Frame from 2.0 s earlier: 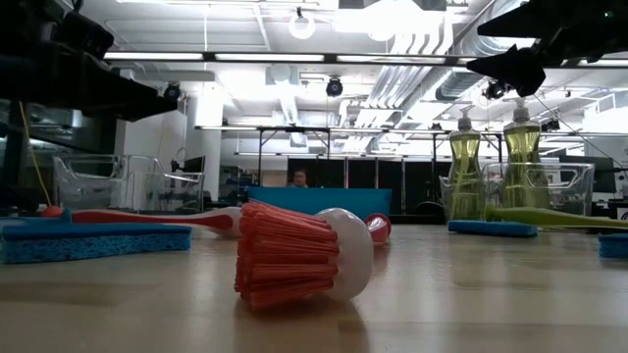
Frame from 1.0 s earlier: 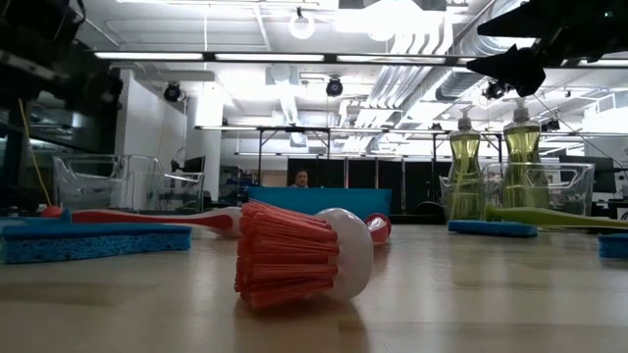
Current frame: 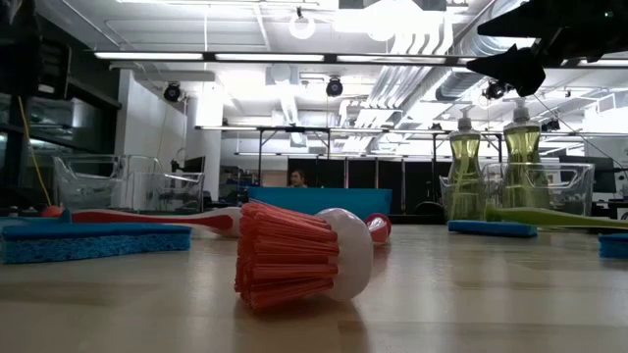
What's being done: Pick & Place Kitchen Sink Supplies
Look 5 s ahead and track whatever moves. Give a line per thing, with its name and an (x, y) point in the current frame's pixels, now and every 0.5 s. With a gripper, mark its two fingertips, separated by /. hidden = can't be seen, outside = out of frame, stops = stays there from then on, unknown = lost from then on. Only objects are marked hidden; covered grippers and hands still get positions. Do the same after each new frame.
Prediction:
yellow-green dish soap bottle: hidden hidden hidden hidden hidden (2, 127) (18, 120) (34, 113) (66, 109) (94, 113) (119, 112)
blue sponge: (96, 243) (96, 243) (96, 243) (96, 243) (96, 243) (96, 243) (112, 241) (129, 238) (140, 236) stops
robot's left gripper: outside outside outside outside outside (15, 79)/outside (27, 69)/outside (90, 81)/outside (157, 92)/outside (166, 107)/(46, 78) (159, 107)/(74, 83)

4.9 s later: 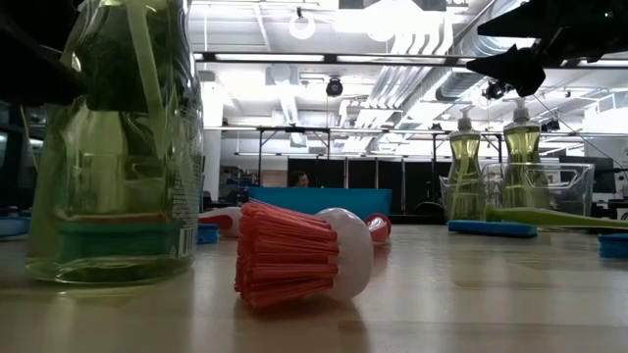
yellow-green dish soap bottle: (118, 113) (124, 110) (135, 103) (163, 90) (229, 75) (295, 60) (330, 54) (344, 55) (352, 51) stops
robot's left gripper: (160, 106)/(73, 83) (164, 105)/(85, 80) (171, 86)/(107, 66) (189, 75)/(136, 53) (243, 45)/(211, 19) (309, 45)/(295, 25) (346, 51)/(342, 36) (346, 70)/(344, 59) (350, 62)/(352, 50) stops
robot's right gripper: (476, 32)/(466, 65) (476, 32)/(466, 65) (476, 32)/(466, 65) (476, 32)/(466, 65) (476, 32)/(466, 65) (476, 32)/(466, 65) (476, 32)/(466, 65) (479, 23)/(467, 66) (474, 26)/(466, 66) (473, 30)/(465, 66) (448, 18)/(439, 56)

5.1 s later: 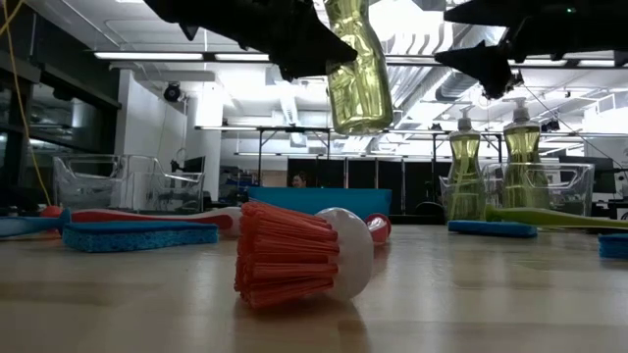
yellow-green dish soap bottle: (355, 48) (357, 46) (357, 46) (358, 46) (358, 46) (358, 46) (359, 46) (360, 47) (360, 54) (352, 69) (385, 77)
robot's left gripper: (349, 64)/(352, 52) (350, 61)/(353, 48) (351, 60)/(353, 47) (351, 60)/(353, 47) (351, 61)/(352, 47) (350, 61)/(352, 48) (351, 61)/(352, 46) (351, 62)/(352, 44) (344, 71)/(347, 58) (312, 71)/(314, 63) (277, 56)/(279, 57)
robot's right gripper: (441, 16)/(433, 54) outside/(419, 33) outside/(417, 38) outside/(374, 16) outside/(338, 13) outside/(336, 2) outside/(336, 2) outside/(337, 5) outside/(342, 18) (340, 8)/(354, 30) (367, 25)/(388, 37)

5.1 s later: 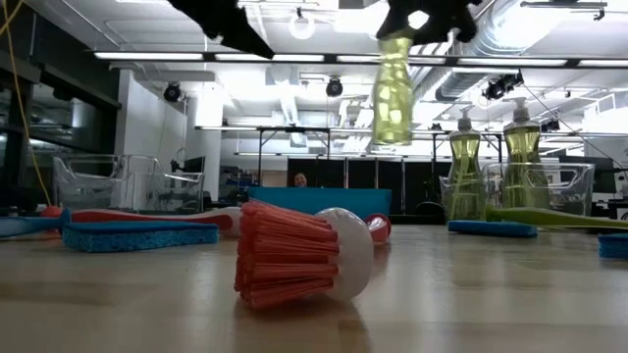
yellow-green dish soap bottle: (394, 78) (442, 89) (469, 103) (491, 125) (499, 151) (502, 163) (505, 163) (508, 164) (514, 163) (521, 163) (525, 162)
robot's left gripper: (270, 51)/(272, 55) (255, 38)/(256, 44) stops
robot's right gripper: (380, 32)/(402, 42) (425, 55)/(451, 58) (449, 71)/(477, 71) (464, 92)/(493, 90) (469, 117)/(499, 116) (470, 124)/(499, 121) (466, 130)/(497, 128) (468, 131)/(501, 129) (490, 125)/(525, 122) (503, 123)/(538, 123) (527, 136)/(567, 135)

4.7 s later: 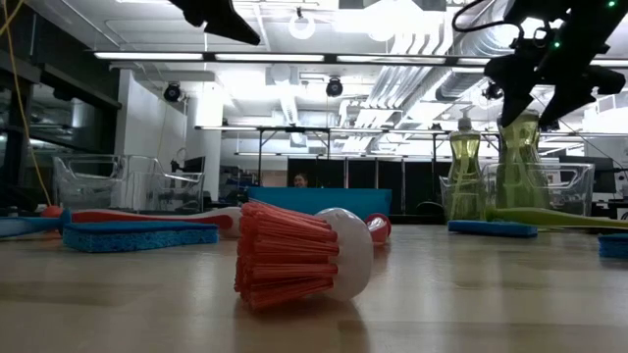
robot's right gripper: (506, 125)/(540, 124) (528, 140)/(570, 141) (529, 146)/(568, 150) (535, 143)/(565, 153) (538, 143)/(565, 156) (559, 161)/(583, 169) (584, 189)/(608, 187) (582, 206)/(601, 197) (583, 221)/(599, 208) (602, 246)/(616, 231) (606, 245)/(617, 235)

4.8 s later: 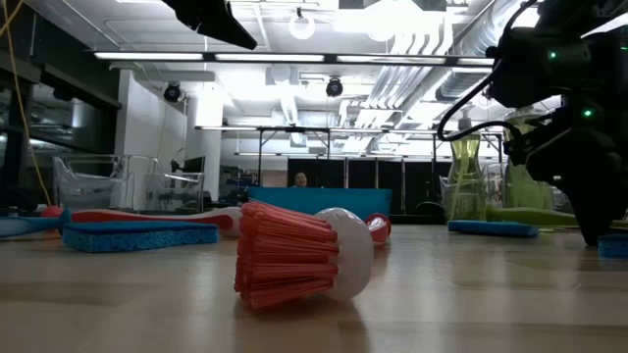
green dish brush: (567, 219) (569, 219) (571, 220) (567, 207) (556, 155) (482, 91) (392, 24) (358, 12) (348, 23) stops
robot's left gripper: (255, 44)/(254, 46) (255, 45)/(254, 46) (255, 45)/(254, 46) (255, 45)/(254, 46) (255, 45)/(254, 46) (264, 40)/(262, 38) outside outside outside outside outside
robot's right gripper: (604, 245)/(616, 234) (611, 245)/(621, 237) (617, 243)/(621, 240) (610, 229)/(613, 226) (590, 172)/(591, 171) (463, 90)/(465, 90) (364, 8)/(367, 11) outside outside stops

